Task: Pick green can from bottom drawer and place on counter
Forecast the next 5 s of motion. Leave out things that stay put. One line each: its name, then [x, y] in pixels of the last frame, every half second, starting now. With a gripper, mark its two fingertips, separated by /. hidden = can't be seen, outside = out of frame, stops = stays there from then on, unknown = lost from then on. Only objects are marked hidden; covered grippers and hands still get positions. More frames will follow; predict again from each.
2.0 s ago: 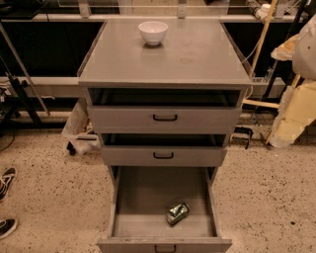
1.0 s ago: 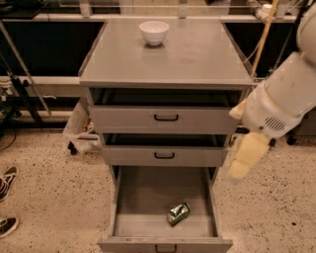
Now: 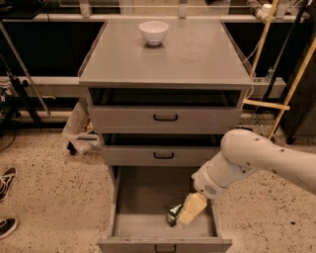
robot gripper with yellow fingers: [181, 224]/[193, 176] [178, 213]/[193, 170] [177, 213]/[192, 171] [174, 211]/[191, 173] [174, 201]/[195, 167] [174, 200]/[196, 167] [174, 199]/[198, 169] [179, 201]/[205, 175] [180, 201]/[207, 177] [177, 205]/[203, 182] [171, 212]/[195, 195]

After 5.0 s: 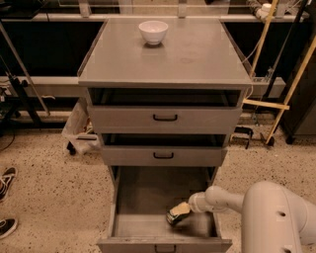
green can: [178, 213] [178, 213] [178, 213] [178, 213] [177, 213] [178, 213] [179, 214] [197, 210] [207, 210] [202, 202] [188, 189]
robot gripper with yellow fingers: [171, 212]/[195, 195] [170, 215]/[192, 197] [169, 217]/[190, 200] [168, 218]/[184, 203] [169, 216]/[171, 210] [170, 216]/[172, 210] [180, 209]/[183, 204] [196, 202]/[200, 197] [207, 202]/[211, 196] [201, 195]/[205, 188] [186, 181]/[191, 172]

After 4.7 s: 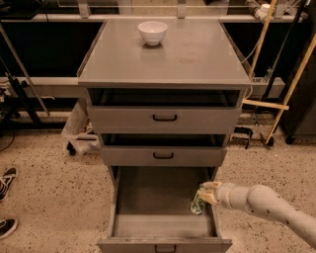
green can: [200, 200] [182, 183] [164, 167] [164, 163] [169, 140] [178, 99] [190, 42] [200, 25] [208, 17] [213, 12] hidden
robot gripper with yellow fingers: [198, 193]/[202, 185] [180, 175]/[185, 166] [161, 157]/[167, 147] [160, 153]/[166, 143] [164, 131]/[170, 121] [172, 90]/[179, 79] [181, 28]/[192, 15] [193, 9]/[203, 0] [201, 4]/[211, 0] [207, 0]/[216, 0] outside

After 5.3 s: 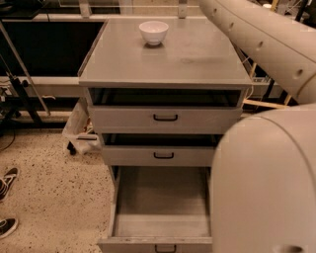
green can: hidden [225, 27] [232, 34] [237, 33] [234, 36] [226, 43] [217, 52] [216, 53] stops
robot gripper with yellow fingers: outside [217, 17]/[226, 7] [221, 26]/[231, 16] [228, 24]/[237, 13] [225, 28]/[233, 17] [218, 35]/[225, 25] [210, 43]/[216, 34] [209, 43]/[215, 34] [208, 44]/[214, 35] [203, 58]/[231, 17] [201, 64]/[237, 11]

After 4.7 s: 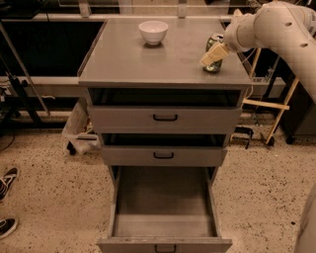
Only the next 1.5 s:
robot gripper with yellow fingers: [201, 63]/[236, 11] [201, 64]/[237, 12] [217, 56]/[261, 0] [267, 45]/[302, 0]

